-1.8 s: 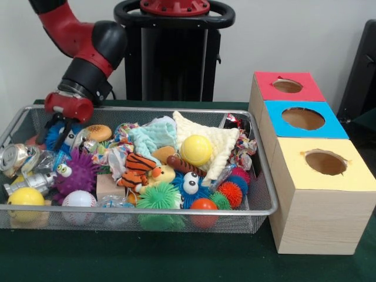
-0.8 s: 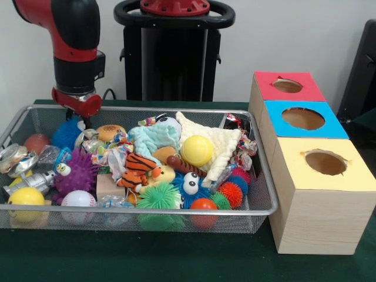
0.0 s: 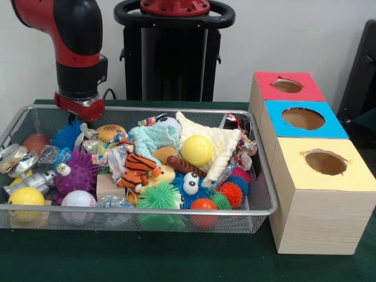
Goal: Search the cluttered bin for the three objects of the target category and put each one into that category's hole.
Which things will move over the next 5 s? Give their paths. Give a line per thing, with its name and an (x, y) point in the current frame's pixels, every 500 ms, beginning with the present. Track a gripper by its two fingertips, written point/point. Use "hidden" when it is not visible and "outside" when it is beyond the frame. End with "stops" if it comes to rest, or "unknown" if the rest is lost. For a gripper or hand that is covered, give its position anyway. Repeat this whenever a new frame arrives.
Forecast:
blue spiky ball with eyes: (70, 136) (70, 137) (69, 137) (69, 137) (70, 135) (73, 134) (73, 135) (71, 138) (69, 140) (65, 143) (63, 147)
crushed plastic bottle with blue label: (56, 157) (56, 157) (56, 157) (56, 157) (56, 157) (56, 157) (56, 157) (56, 157) (55, 158) (52, 161) (50, 162)
gripper: (89, 143)/(75, 137) (90, 143)/(76, 137) (86, 143)/(72, 136) (85, 143)/(71, 136) (87, 140)/(72, 134) (89, 134)/(75, 128) (90, 137)/(76, 131) (85, 143)/(70, 137) (79, 150)/(63, 144) (71, 157)/(55, 151) (69, 165)/(53, 159)

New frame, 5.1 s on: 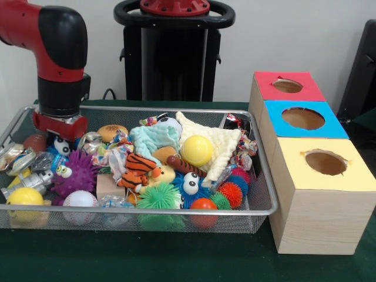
blue spiky ball with eyes: (63, 148) (62, 150) (62, 150) (62, 150) (62, 150) (62, 150) (64, 149) (66, 147) (67, 146) (79, 137) (87, 125)
crushed silver can: (92, 145) (94, 144) (94, 144) (94, 144) (94, 144) (94, 144) (96, 144) (96, 144) (96, 144) (102, 141) (108, 135)
crushed plastic bottle with blue label: (49, 162) (49, 163) (49, 163) (49, 163) (49, 163) (49, 163) (48, 162) (47, 162) (47, 162) (53, 155) (56, 153)
gripper: (69, 166)/(53, 160) (68, 169)/(52, 164) (68, 169)/(52, 164) (68, 169)/(52, 164) (68, 169)/(52, 164) (68, 169)/(52, 164) (70, 169)/(54, 163) (63, 166)/(61, 165) (63, 166)/(63, 166) (70, 158)/(70, 158) (82, 135)/(82, 135)

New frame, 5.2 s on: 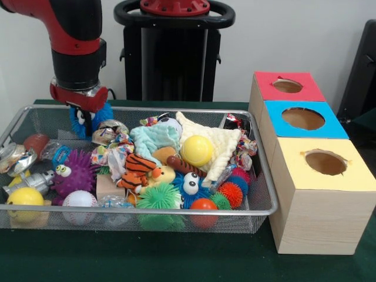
blue spiky ball with eyes: (90, 119) (92, 118) (95, 118) (94, 129) (93, 130) (82, 132) (70, 135) (73, 136) (74, 136) stops
crushed silver can: (110, 132) (112, 134) (115, 134) (119, 136) (118, 137) (109, 137) (95, 138) (92, 143) (94, 142) (100, 142) (103, 142)
gripper: (83, 133)/(82, 132) (82, 130)/(82, 130) (91, 129)/(84, 127) (100, 129)/(84, 123) (99, 129)/(83, 124) (88, 135)/(71, 129) (69, 140)/(51, 134) (61, 143)/(43, 138) (67, 148)/(48, 144) (79, 149)/(60, 147) (86, 153)/(67, 152)

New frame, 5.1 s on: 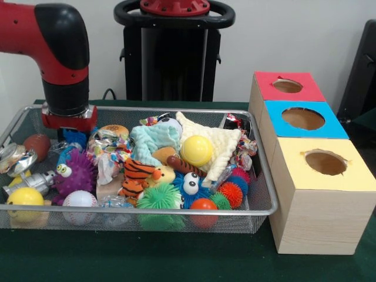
blue spiky ball with eyes: (76, 138) (75, 139) (75, 139) (83, 130) (92, 119) (94, 119) (93, 121) (82, 127) (69, 135) stops
crushed silver can: (103, 142) (101, 142) (97, 142) (96, 142) (95, 142) (92, 143) (91, 144) (94, 144) (99, 145) (92, 143) (86, 142)
crushed plastic bottle with blue label: (64, 153) (65, 155) (65, 155) (63, 153) (62, 150) (59, 152) (59, 152) (57, 153) (55, 156) stops
gripper: (86, 153)/(67, 152) (77, 155)/(77, 155) (78, 154)/(78, 154) (82, 145)/(82, 145) (88, 131)/(88, 131) (93, 126)/(89, 126) (106, 127)/(87, 127) (114, 131)/(94, 132) (125, 128)/(106, 132) (134, 129)/(116, 135) (126, 129)/(108, 136)

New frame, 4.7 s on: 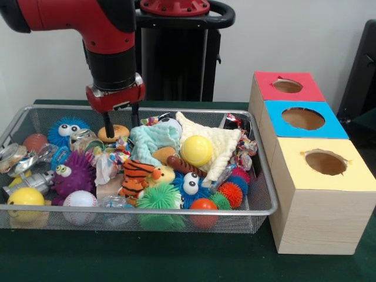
gripper: (132, 129)/(115, 136) (119, 128)/(101, 135) (106, 125)/(89, 133) (99, 124)/(80, 132) (96, 127)/(78, 135) (93, 130)/(75, 138) (90, 132)/(74, 140) (88, 133)/(71, 141) (84, 133)/(68, 142) (70, 129)/(53, 136) (57, 124)/(39, 130)

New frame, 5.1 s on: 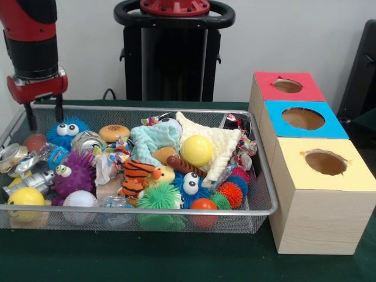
gripper: (57, 124)/(39, 130) (66, 137)/(49, 143) (71, 146)/(54, 152) (71, 149)/(54, 155) (70, 153)/(53, 159) (66, 158)/(49, 163) stops

